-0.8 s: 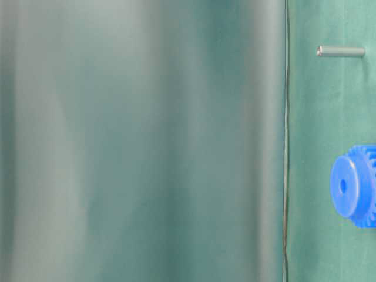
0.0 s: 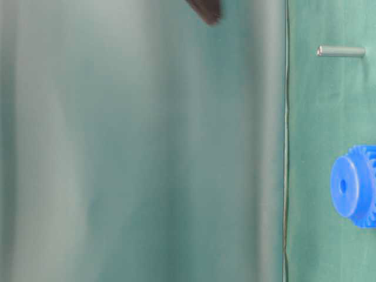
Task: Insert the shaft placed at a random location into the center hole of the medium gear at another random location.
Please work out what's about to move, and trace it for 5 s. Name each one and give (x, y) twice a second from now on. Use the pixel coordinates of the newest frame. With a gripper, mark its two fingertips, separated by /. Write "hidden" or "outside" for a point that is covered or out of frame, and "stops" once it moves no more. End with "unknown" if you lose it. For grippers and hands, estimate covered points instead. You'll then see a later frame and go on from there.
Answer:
silver metal shaft: (341, 52) (341, 52) (341, 52) (341, 52) (309, 56) (283, 77) (280, 108) (293, 138) (309, 168) (328, 186) (341, 186)
black robot gripper: (214, 23)/(216, 18) (292, 45)/(279, 41) (335, 58)/(319, 56) (331, 59)/(323, 57) (295, 63)/(291, 61) (268, 84)/(265, 81) (265, 115)/(263, 113) (277, 146)/(274, 143) (292, 176)/(290, 173) (311, 196)/(309, 192) (325, 196)/(322, 192)

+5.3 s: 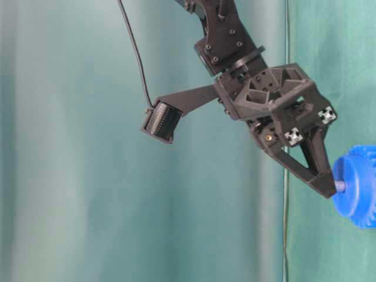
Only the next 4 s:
silver metal shaft: (347, 186) hidden hidden hidden (356, 186) stops
black robot gripper: (332, 196)/(328, 192) (336, 196)/(332, 192) (340, 196)/(336, 192) (351, 203)/(332, 187) (281, 204)/(266, 187) (249, 177)/(239, 163) (234, 145)/(226, 135) (227, 119)/(219, 114) (220, 93)/(212, 93)

